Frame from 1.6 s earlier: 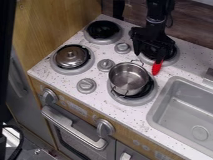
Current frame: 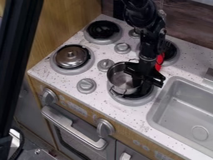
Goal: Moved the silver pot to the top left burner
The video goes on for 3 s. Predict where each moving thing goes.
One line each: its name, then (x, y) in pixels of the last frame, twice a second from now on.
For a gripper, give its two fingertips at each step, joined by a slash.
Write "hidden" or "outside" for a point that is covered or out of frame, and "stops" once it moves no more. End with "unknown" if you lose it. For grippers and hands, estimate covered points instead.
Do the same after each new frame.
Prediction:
silver pot: (126, 78) (118, 64) (111, 51) (103, 37) (103, 32) (105, 30) (105, 28)
black robot gripper: (136, 87)/(143, 94) (128, 73)/(134, 79) (120, 59)/(124, 64) (111, 45)/(115, 49) (112, 40)/(115, 45) (114, 39)/(117, 43) (115, 38)/(118, 42)

